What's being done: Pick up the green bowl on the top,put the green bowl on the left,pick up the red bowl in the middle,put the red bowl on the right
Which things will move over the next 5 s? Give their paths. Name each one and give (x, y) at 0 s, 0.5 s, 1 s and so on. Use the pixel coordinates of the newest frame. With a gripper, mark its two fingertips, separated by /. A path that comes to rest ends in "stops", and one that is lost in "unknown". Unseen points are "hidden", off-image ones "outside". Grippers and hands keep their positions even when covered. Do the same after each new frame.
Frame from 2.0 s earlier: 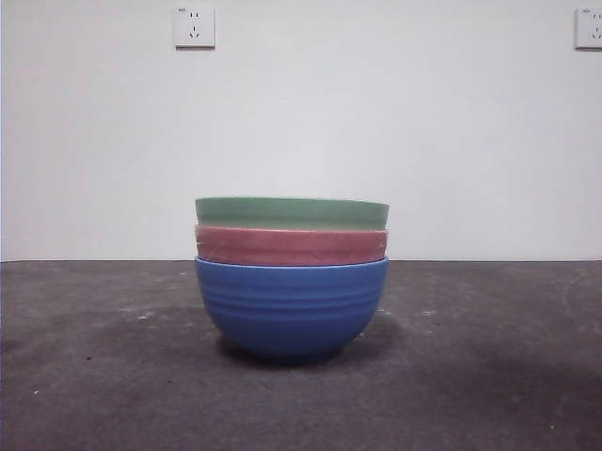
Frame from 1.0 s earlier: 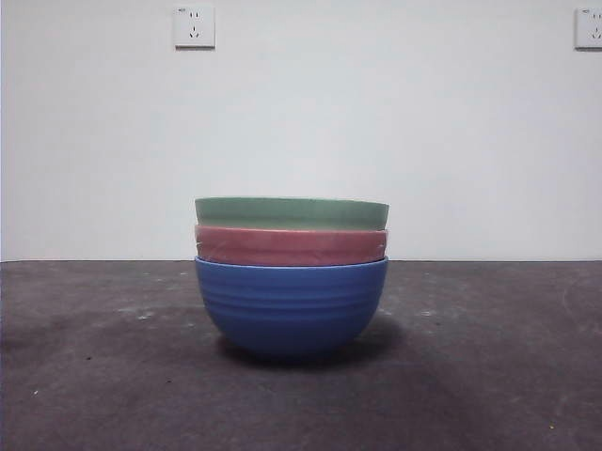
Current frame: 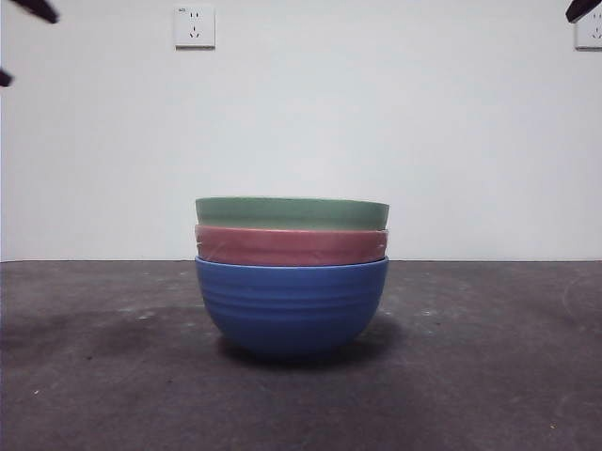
green bowl: (292, 250) (292, 250) (292, 250) (291, 249) (293, 238) (300, 183) (257, 153) (103, 242) (90, 299) (94, 303) (94, 303)
red bowl: (292, 277) (292, 277) (292, 277) (292, 277) (295, 264) (305, 225) (305, 269) stops
blue bowl: (292, 308) (292, 308) (292, 308) (292, 308) (297, 306) (305, 308) stops
left gripper: (10, 82)/(56, 20) (109, 112)/(160, 69) (194, 189)/(238, 175) (194, 222)/(229, 216) (215, 208)/(225, 208) (223, 151)/(234, 150) (181, 123)/(190, 121) (28, 208)/(30, 206) (6, 259)/(34, 258) (2, 248)/(55, 248) outside
right gripper: (568, 19)/(600, 58) (568, 28)/(600, 68) (569, 33)/(600, 73) (570, 34)/(600, 73) (570, 35)/(600, 74) (570, 35)/(600, 74) (570, 35)/(600, 75) (570, 36)/(600, 76) (536, 49)/(573, 87) (409, 90)/(453, 124) (228, 155)/(273, 182)

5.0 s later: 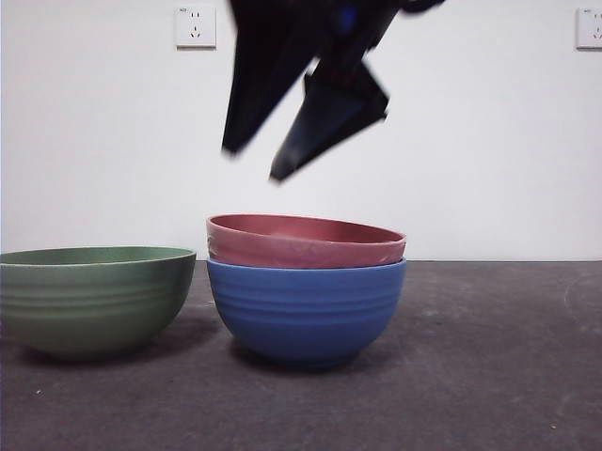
red bowl: (305, 269) (305, 269) (303, 266) (316, 211) (536, 147) (505, 261) (492, 297) stops
blue bowl: (305, 308) (305, 308) (303, 305) (292, 307) stops
right gripper: (229, 152)/(275, 179) (203, 230)/(239, 231) (230, 245)/(238, 243) (250, 175)/(260, 173) (471, 127)/(479, 124) (431, 239)/(439, 235) (405, 151)/(430, 154) outside outside outside outside

